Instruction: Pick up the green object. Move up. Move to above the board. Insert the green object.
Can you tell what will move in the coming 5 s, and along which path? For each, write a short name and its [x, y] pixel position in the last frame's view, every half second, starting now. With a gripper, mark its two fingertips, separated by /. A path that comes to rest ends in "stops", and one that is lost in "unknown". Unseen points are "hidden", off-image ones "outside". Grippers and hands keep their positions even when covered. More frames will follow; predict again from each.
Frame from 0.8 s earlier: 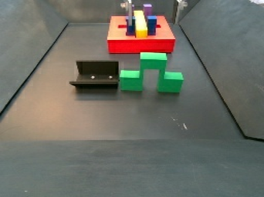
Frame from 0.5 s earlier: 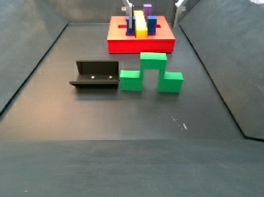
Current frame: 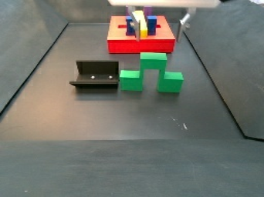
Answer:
green arch-shaped block: [152, 74] [152, 74] [152, 74] [152, 74] [152, 74] [152, 74] [152, 74] [153, 75] [153, 75] [153, 68] [156, 39]
gripper: [138, 38]/[175, 40] [139, 49]/[174, 52] [134, 51]/[169, 55] [133, 57]/[167, 60] [133, 64]/[166, 67] [134, 67]/[166, 70] [143, 68]/[157, 70] [144, 68]/[158, 69] [144, 70]/[159, 71] [143, 68]/[158, 70] [143, 43]/[160, 45]

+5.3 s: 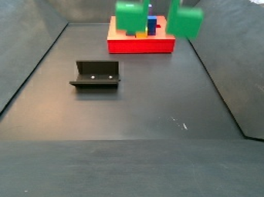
green arch-shaped block: [159, 9] hidden hidden hidden hidden hidden [141, 3] [140, 7] [140, 10] [140, 12] [141, 15]
gripper: outside/[168, 2] outside outside outside outside outside outside outside [133, 3]/[144, 4] [134, 4]/[144, 5] [135, 8]/[145, 8]

